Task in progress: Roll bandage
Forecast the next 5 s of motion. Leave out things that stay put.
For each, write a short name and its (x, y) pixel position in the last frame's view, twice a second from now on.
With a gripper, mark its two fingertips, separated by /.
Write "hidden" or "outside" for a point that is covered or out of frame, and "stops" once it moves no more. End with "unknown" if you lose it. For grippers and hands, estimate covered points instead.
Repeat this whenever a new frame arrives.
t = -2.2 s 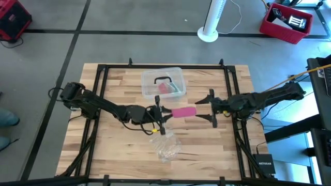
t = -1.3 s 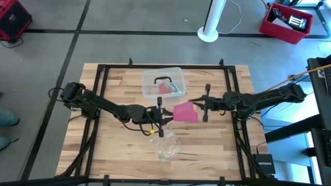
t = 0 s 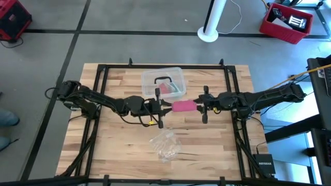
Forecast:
pink bandage roll: (184, 106) (184, 107) (184, 107) (182, 101) (184, 105) (183, 108) (182, 112) (182, 115) (181, 117) (180, 120) (179, 124)
robot's left gripper: (178, 107)/(178, 108) (178, 107)/(178, 108) (178, 107)/(178, 108) (175, 97)/(175, 98) (176, 98)/(177, 98) (177, 108)/(177, 109) (176, 115)/(176, 116) (176, 116)/(176, 116) (177, 117)/(177, 118) (176, 120)/(176, 121) (176, 122)/(176, 123)
robot's right gripper: (188, 105)/(188, 102) (187, 107)/(188, 101) (187, 106)/(187, 105) (189, 116)/(189, 115) (192, 124)/(192, 124) (187, 112)/(187, 111) (183, 108)/(183, 106) (183, 112)/(184, 105) (182, 114)/(184, 108) (180, 114)/(183, 109) (180, 122)/(182, 116)

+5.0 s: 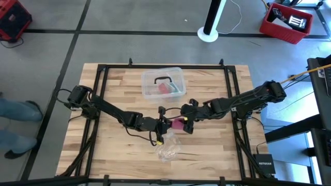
pink bandage roll: (179, 124) (182, 131) (180, 123) (180, 124) (180, 125) (180, 126) (180, 127) (179, 128) (180, 130) (182, 126) (185, 116)
robot's left gripper: (176, 122)/(176, 123) (177, 125)/(177, 126) (176, 121)/(176, 122) (176, 122)/(176, 123) (175, 124)/(175, 125) (175, 125)/(175, 125) (175, 124)/(175, 125) (175, 125)/(175, 126) (175, 126)/(175, 126) (178, 123)/(178, 124) (180, 111)/(180, 111)
robot's right gripper: (180, 122)/(182, 116) (180, 131)/(178, 125) (178, 118)/(178, 111) (175, 118)/(175, 111) (180, 125)/(178, 118) (177, 127)/(176, 123) (176, 122)/(176, 121) (177, 121)/(176, 118) (186, 123)/(184, 117) (198, 121)/(197, 115) (193, 119)/(193, 113)

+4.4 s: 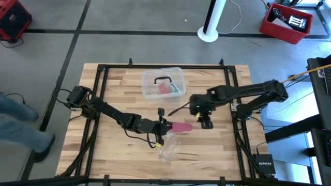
pink bandage roll: (182, 128) (184, 118) (186, 110) (187, 110) (187, 111) (187, 111) (187, 111) (186, 110) (186, 111) (184, 113) (183, 116)
robot's left gripper: (177, 124)/(177, 125) (180, 113)/(180, 113) (180, 110)/(181, 110) (180, 110)/(181, 110) (180, 111)/(180, 112) (180, 111)/(180, 111) (180, 110)/(180, 111) (179, 107)/(179, 108) (179, 104)/(179, 105) (180, 112)/(180, 113) (180, 118)/(180, 119)
robot's right gripper: (197, 122)/(196, 117) (194, 118)/(193, 112) (191, 112)/(192, 105) (189, 115)/(188, 109) (187, 115)/(187, 114) (187, 117)/(186, 111) (186, 114)/(186, 111) (189, 117)/(189, 117) (192, 125)/(192, 125) (188, 109)/(188, 109) (183, 113)/(183, 112)

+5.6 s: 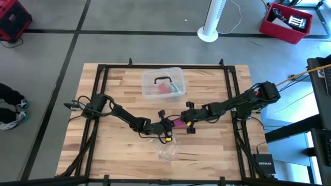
robot's right gripper: (181, 120)/(181, 120) (181, 121)/(181, 121) (181, 121)/(181, 120) (181, 121)/(181, 121) (181, 122)/(181, 119) (183, 124)/(182, 119) (183, 126)/(182, 118) (184, 130)/(183, 120) (184, 129)/(183, 121) (185, 129)/(183, 120) (181, 130)/(179, 119)

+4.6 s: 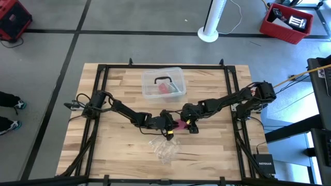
robot's left gripper: (177, 123)/(178, 126) (177, 123)/(178, 126) (177, 123)/(178, 126) (177, 124)/(178, 126) (177, 124)/(178, 126) (177, 124)/(178, 126) (177, 123)/(178, 126) (172, 124)/(173, 126) (168, 132)/(169, 135) (156, 140)/(157, 142) (151, 142)/(152, 144)
robot's right gripper: (185, 129)/(183, 119) (182, 130)/(180, 120) (183, 131)/(181, 122) (182, 130)/(180, 120) (188, 128)/(185, 117) (183, 131)/(180, 120) (185, 132)/(182, 122) (186, 129)/(183, 118) (187, 127)/(185, 116) (177, 142)/(173, 129) (164, 141)/(161, 130)

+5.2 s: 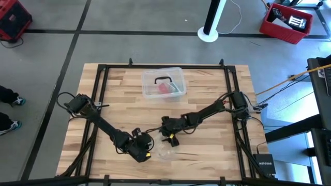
clear plastic bag: (163, 145) (159, 141) (155, 138) (154, 137) (154, 137) (155, 136) (154, 136) (154, 136) (155, 136) (156, 136) (148, 134)
robot's left gripper: (150, 141)/(151, 144) (148, 136)/(149, 139) (142, 127)/(143, 129) (141, 129)/(144, 133) (140, 128)/(144, 131) (147, 129)/(150, 134) (147, 128)/(150, 132) (149, 128)/(149, 128) (151, 132)/(151, 132) (154, 134)/(154, 134) (154, 130)/(154, 130)
robot's right gripper: (164, 142)/(161, 134) (162, 133)/(162, 133) (163, 123)/(163, 123) (160, 121)/(160, 121) (158, 124)/(158, 123) (157, 124)/(157, 124) (156, 124)/(156, 123) (156, 126)/(156, 124) (162, 130)/(160, 122) (161, 137)/(158, 130) (162, 144)/(158, 137)

